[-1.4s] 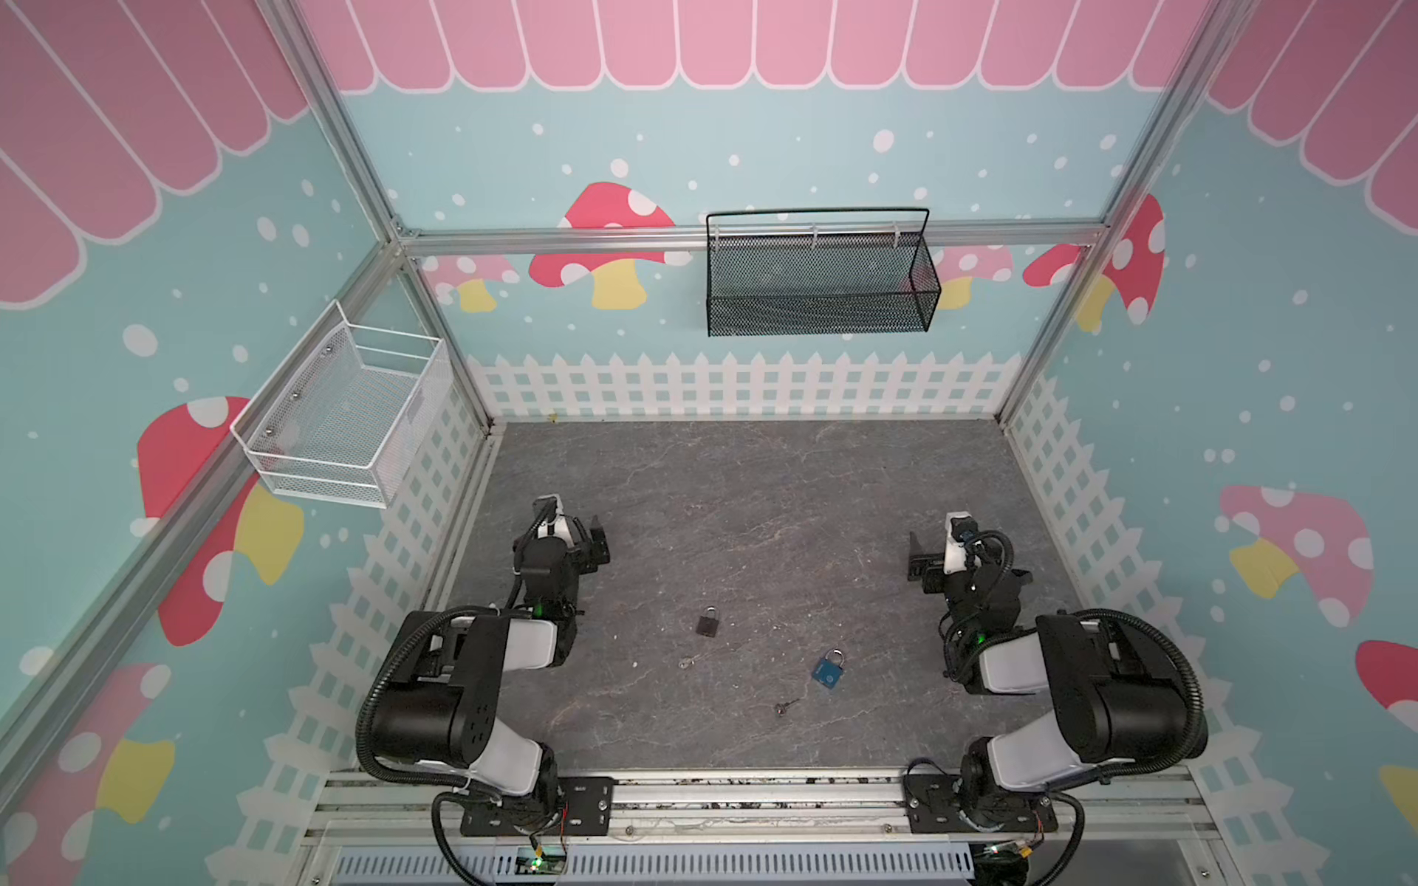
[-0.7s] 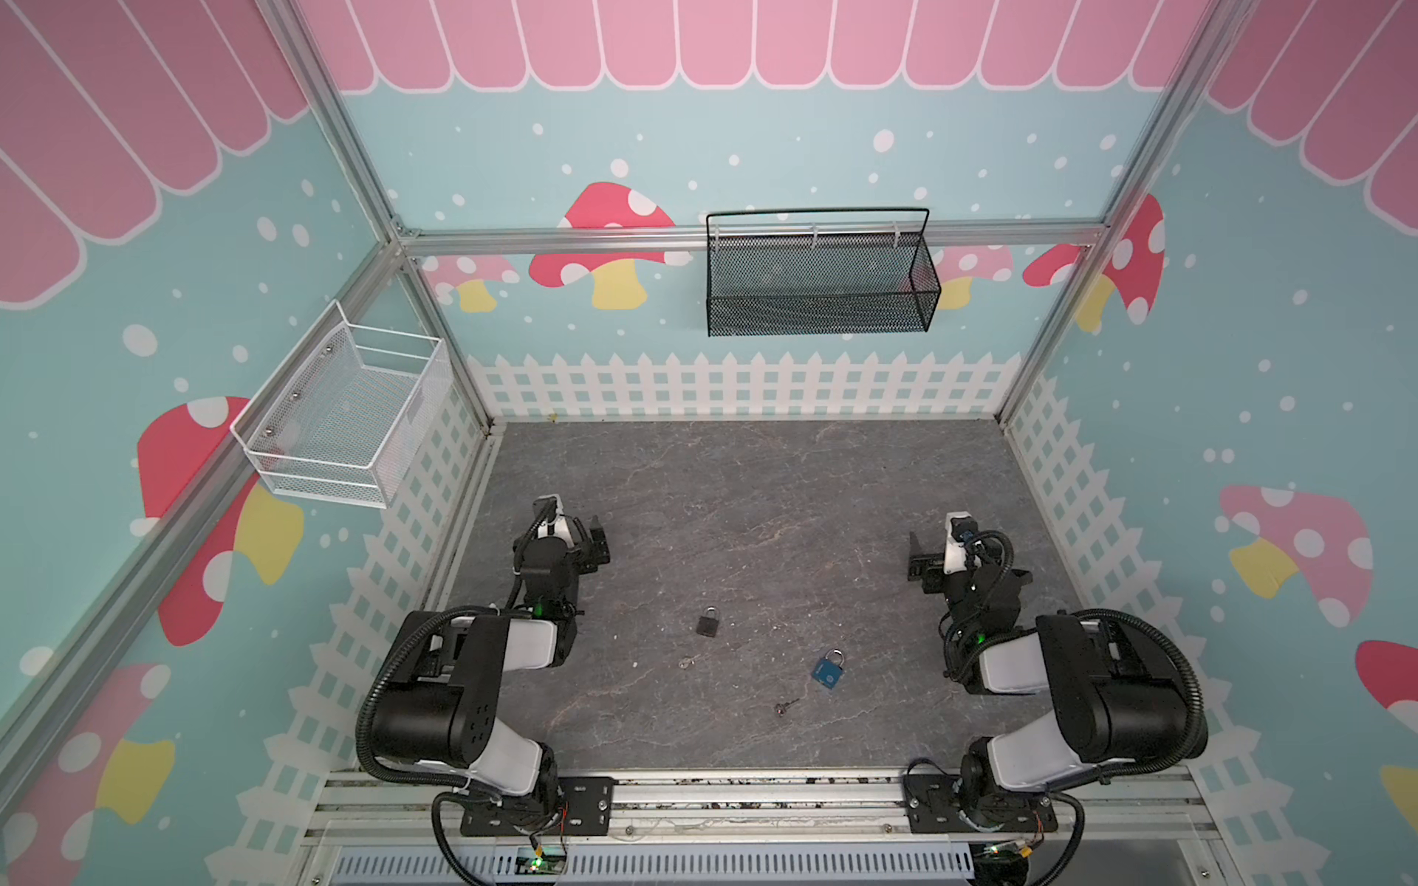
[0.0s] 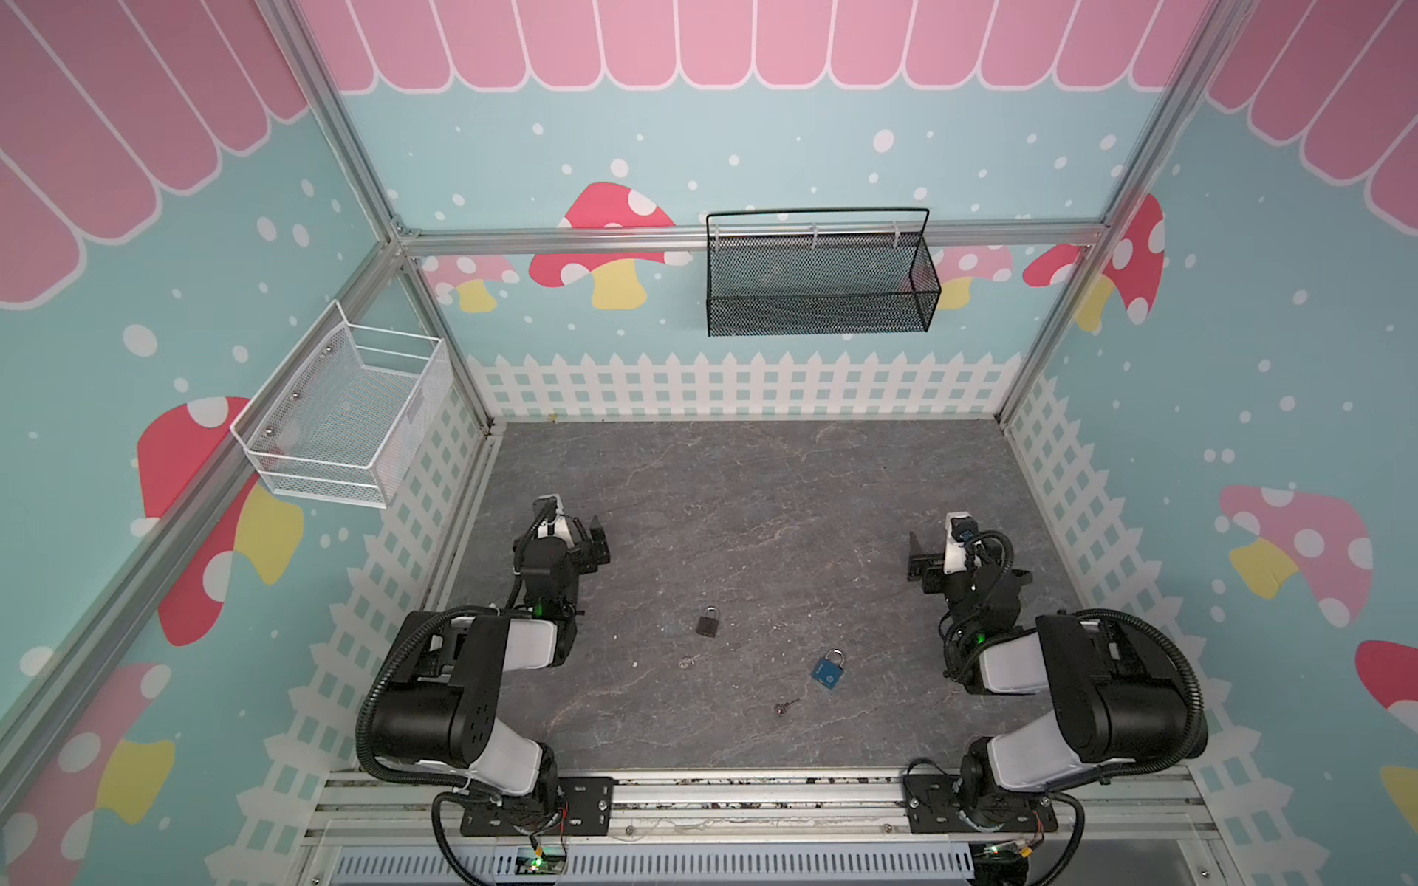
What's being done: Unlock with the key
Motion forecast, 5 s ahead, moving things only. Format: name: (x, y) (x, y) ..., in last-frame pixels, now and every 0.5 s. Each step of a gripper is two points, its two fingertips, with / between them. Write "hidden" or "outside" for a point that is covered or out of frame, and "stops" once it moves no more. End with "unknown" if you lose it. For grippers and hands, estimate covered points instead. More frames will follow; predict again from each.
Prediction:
robot's left gripper: (541, 527)/(594, 519) (524, 508)/(580, 495) (510, 536)/(553, 503) (540, 567)/(580, 534) (580, 617)/(627, 588) (570, 627)/(618, 595) (561, 630)/(609, 596) (569, 627)/(618, 595) (591, 623)/(640, 594) (598, 620)/(647, 593) (575, 620)/(627, 591)
robot's right gripper: (912, 535)/(969, 531) (921, 504)/(979, 503) (914, 510)/(960, 529) (828, 530)/(874, 534) (726, 618)/(775, 598) (686, 661)/(734, 632) (676, 660)/(724, 631) (681, 665)/(728, 635) (700, 665)/(748, 637) (696, 667)/(743, 634) (672, 671)/(703, 648)

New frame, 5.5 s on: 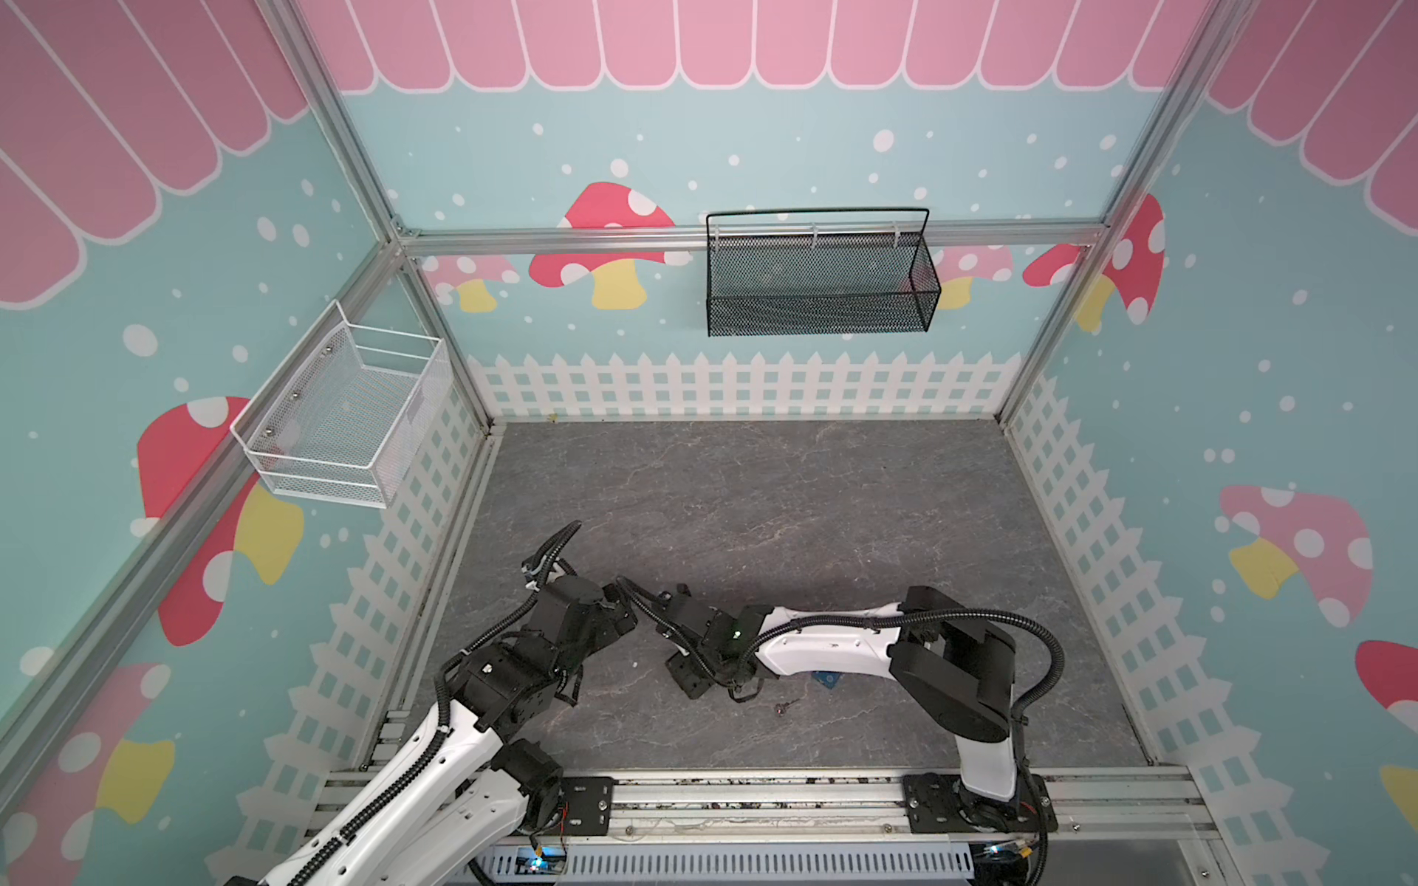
robot's left gripper: (572, 623)/(624, 594) (572, 624)/(624, 595) (569, 622)/(621, 593) (568, 622)/(620, 593) (567, 622)/(619, 593) (574, 624)/(624, 594) (625, 603)/(655, 569) (666, 574)/(669, 538) (683, 566)/(673, 524) (678, 559)/(667, 527) (673, 552)/(668, 538)
robot's right gripper: (674, 677)/(695, 659) (672, 674)/(690, 658) (667, 666)/(684, 653) (673, 667)/(687, 657) (676, 664)/(680, 660) (689, 653)/(690, 652) (689, 610)/(690, 609) (684, 568)/(685, 566) (669, 557)/(671, 556) stops

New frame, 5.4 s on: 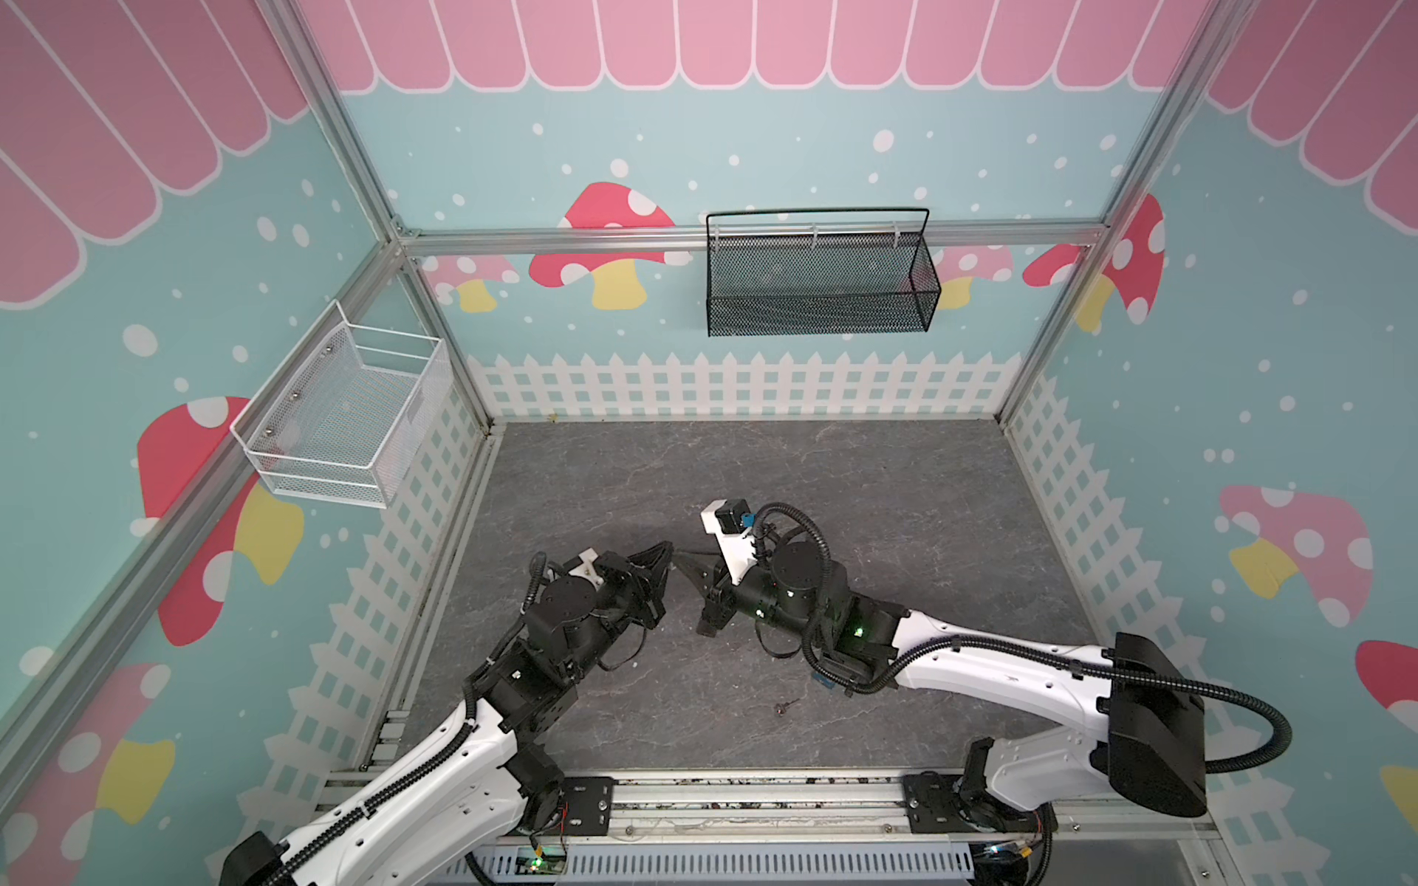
small silver key: (671, 560) (671, 563) (662, 552) (669, 545) (675, 545) (680, 545) (681, 545) (682, 545) (689, 548) stops
robot's left gripper: (671, 546)/(671, 545) (670, 545)/(670, 545) (655, 527)/(655, 527) (670, 512)/(670, 512) (684, 517)/(685, 517) (691, 516)/(692, 516) stops
robot's right gripper: (674, 557)/(675, 556) (672, 562)/(678, 556) (696, 558)/(714, 540) (698, 575)/(704, 562) (684, 564)/(686, 554) (682, 557)/(682, 551) (682, 552)/(682, 552) (682, 554)/(682, 554) (693, 553)/(693, 553) stops

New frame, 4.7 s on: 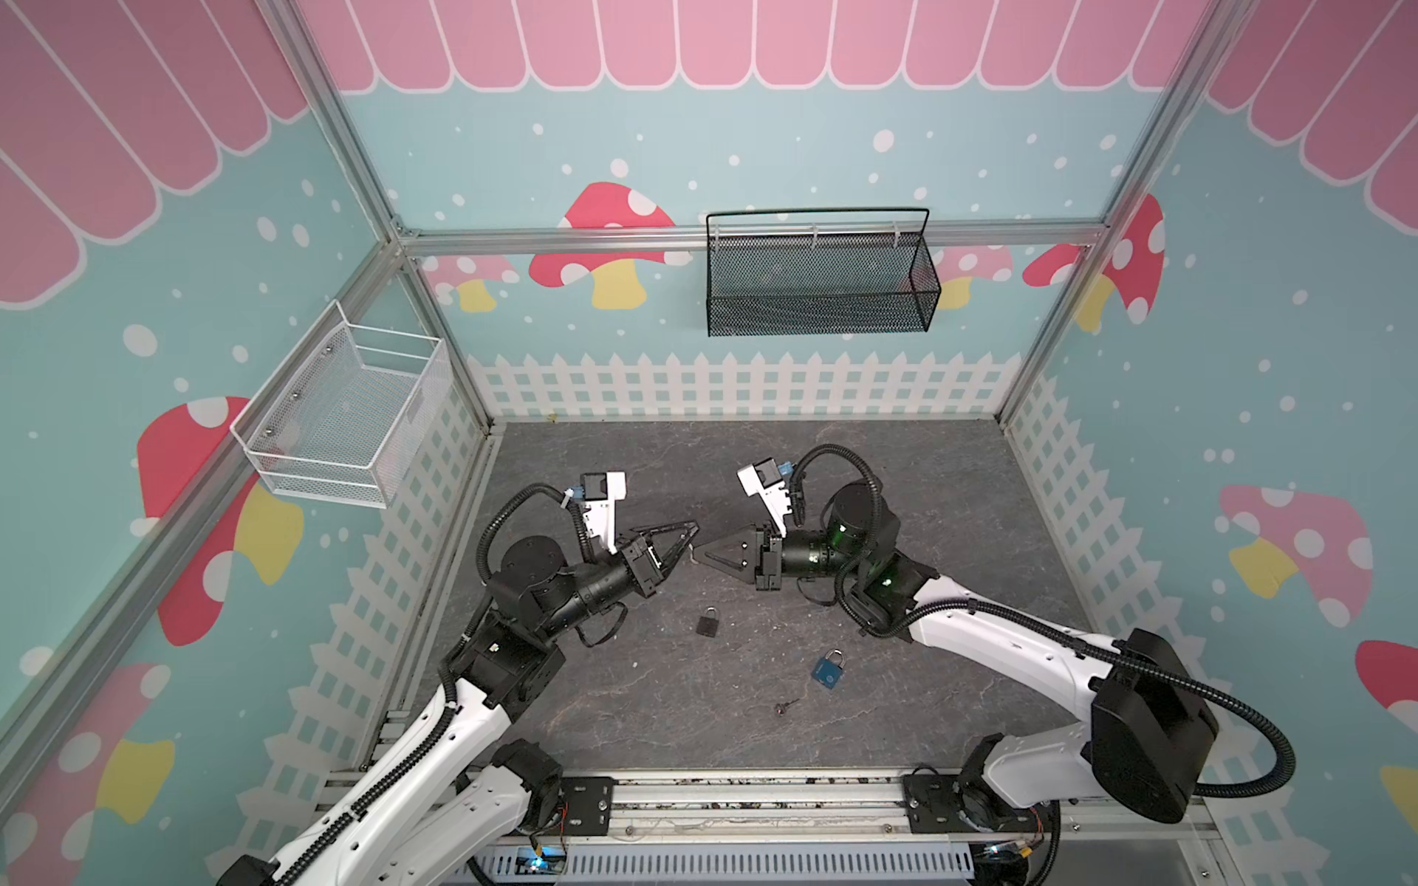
small silver key: (694, 549) (694, 538) (694, 532) (694, 530) (693, 530) (692, 531) (692, 533) (694, 534) (711, 538) (756, 547) (758, 523)
robot's left gripper: (697, 526)/(697, 527) (696, 517)/(697, 517) (696, 510)/(696, 510) (696, 505)/(696, 505) (694, 506)/(694, 506) (693, 508)/(693, 508) (693, 509)/(693, 509) (693, 509)/(693, 509) (676, 514)/(691, 516) (669, 585)/(699, 580) (684, 609)/(720, 612)
robot's right gripper: (694, 552)/(694, 552) (695, 552)/(696, 547) (695, 549)/(695, 545) (694, 547)/(694, 544) (694, 546)/(694, 543) (693, 546)/(693, 543) (693, 545)/(693, 542) (693, 544)/(693, 543) (713, 550)/(714, 549) (757, 559)/(758, 559) (762, 525)/(763, 524)

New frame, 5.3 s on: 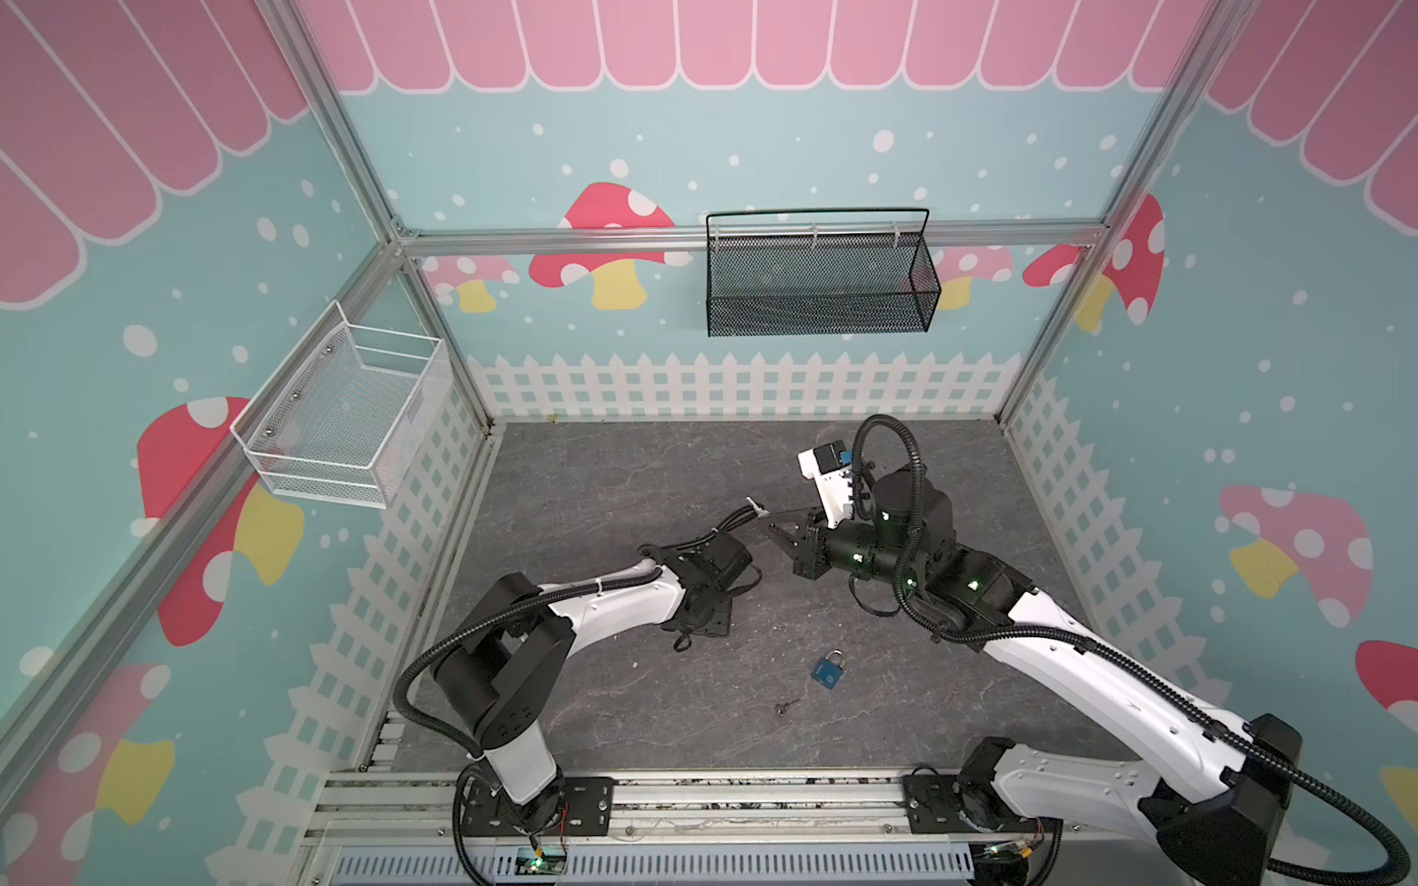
small silver key: (760, 509) (762, 505) (757, 538) (752, 573) (747, 609) (728, 599) (711, 587) (706, 585) stops
robot's left gripper: (685, 618)/(719, 621) (698, 624)/(724, 627) (703, 624)/(719, 626) (698, 607)/(712, 605) (681, 579)/(692, 569) (683, 569)/(693, 559) stops
robot's right gripper: (760, 522)/(762, 521) (764, 517)/(765, 517) (764, 514)/(765, 513) (780, 550)/(781, 549) (756, 623)/(757, 622) (721, 607)/(722, 607) (711, 596)/(712, 596) (707, 594)/(709, 593) stops

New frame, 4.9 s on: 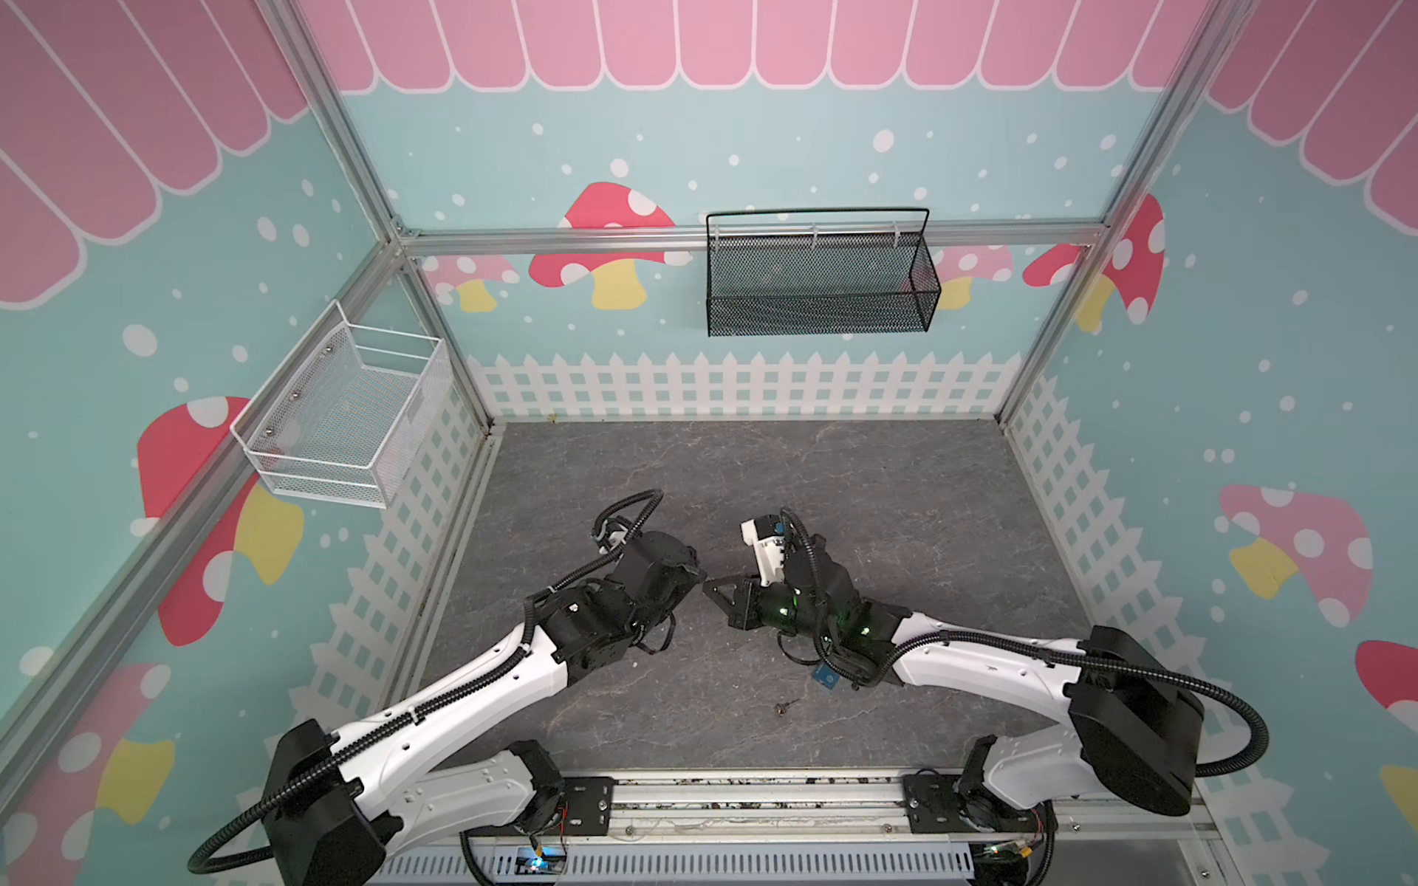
small silver key: (700, 580) (694, 580) (690, 580) (684, 580) (676, 579) (669, 578) (662, 569) (669, 564) (679, 550) stops
small black padlock: (691, 565) (681, 563) (673, 566) (667, 567) (661, 567) (656, 567) (650, 560) (658, 555) (669, 542) stops
robot's left gripper: (681, 564)/(691, 554) (675, 564)/(682, 552) (671, 573)/(676, 560) (659, 577)/(660, 563) (658, 580)/(659, 566) (656, 575)/(657, 561) (649, 569)/(649, 556) (663, 568)/(663, 555) (674, 548)/(674, 535) stops
robot's right gripper: (705, 585)/(707, 585) (697, 584)/(698, 584) (695, 588)/(697, 588) (683, 585)/(684, 584) (678, 589)/(679, 588) (670, 583)/(671, 582) (663, 577)/(664, 577) (673, 575)/(675, 574) (680, 554)/(682, 553) stops

